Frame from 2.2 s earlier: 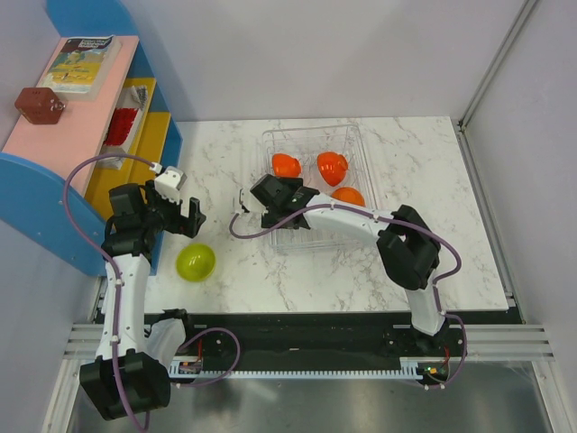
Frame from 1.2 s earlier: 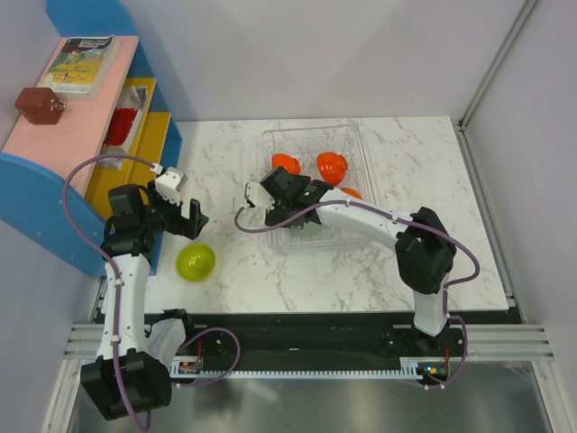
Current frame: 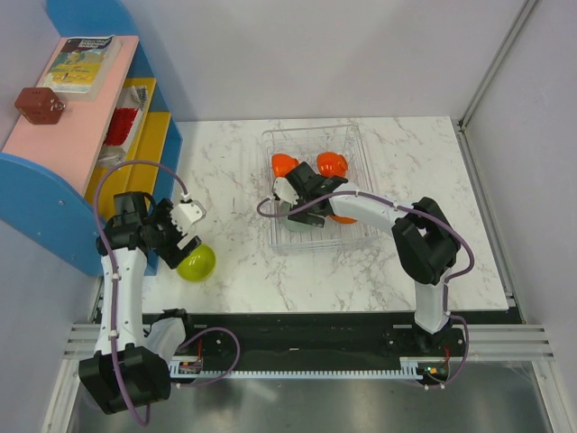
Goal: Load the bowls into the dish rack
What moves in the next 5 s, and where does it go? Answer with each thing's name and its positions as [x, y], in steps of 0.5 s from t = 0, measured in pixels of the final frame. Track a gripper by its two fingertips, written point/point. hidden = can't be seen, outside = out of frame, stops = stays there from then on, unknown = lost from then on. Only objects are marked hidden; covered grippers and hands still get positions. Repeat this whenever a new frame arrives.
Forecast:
lime green bowl: [196, 262] [196, 262] [196, 262] [196, 265] [199, 263] [215, 222] [250, 203] [269, 193] [279, 187] [283, 185] [284, 185]
robot's left gripper: [168, 229]/[188, 253] [165, 237]/[182, 262] [174, 244]/[187, 268] [184, 248]/[193, 263] [192, 255]/[192, 255] [207, 207]/[207, 207] [247, 185]/[247, 185] [264, 176]/[264, 176] [271, 168]/[271, 168] [276, 167]/[276, 167] [277, 167]/[277, 167]
robot's right gripper: [318, 216]/[325, 188] [307, 213]/[314, 185] [307, 210]/[315, 182] [313, 202]/[324, 172] [322, 202]/[334, 173] [330, 208]/[343, 181] [318, 182]/[340, 160] [301, 179]/[310, 175] [299, 180]/[303, 182] [297, 183]/[301, 186] [295, 184]/[298, 187]

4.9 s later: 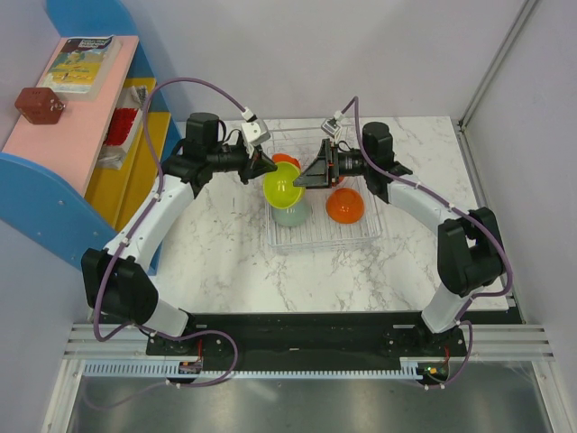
lime green bowl: [284, 185] [283, 186] [293, 185] [312, 191] [328, 204] [325, 208] [323, 213] [322, 221] [321, 232] stops
robot's left gripper: [277, 167]/[277, 167] [277, 167]/[277, 167] [258, 151]/[271, 176] [234, 194]/[247, 215] [223, 199]/[237, 216] [223, 199]/[236, 216] [223, 199]/[236, 216] [223, 199]/[236, 216] [223, 199]/[236, 216] [230, 204]/[243, 221] [224, 201]/[239, 219]
robot's right gripper: [295, 184]/[298, 187] [295, 185]/[297, 188] [296, 191]/[304, 192] [323, 195]/[338, 182] [322, 216]/[331, 194] [324, 222]/[328, 199] [324, 225]/[324, 201] [330, 232]/[326, 203] [326, 234]/[322, 204] [347, 167]/[368, 140] [395, 208]/[419, 187]

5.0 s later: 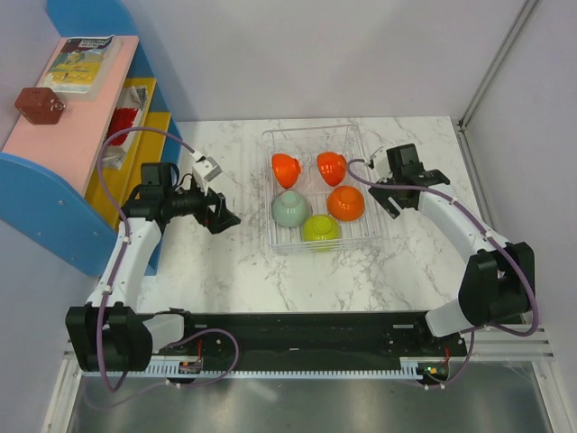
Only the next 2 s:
lime green bowl: [321, 232] [320, 232] [312, 235] stops
robot's left gripper: [224, 201]/[239, 219] [219, 199]/[236, 217] [218, 199]/[235, 217] [217, 199]/[234, 216] [194, 160]/[220, 185]
robot's right gripper: [395, 208]/[419, 187] [381, 217]/[403, 195] [372, 223]/[391, 199] [385, 206]/[410, 186] [383, 177]/[415, 151]

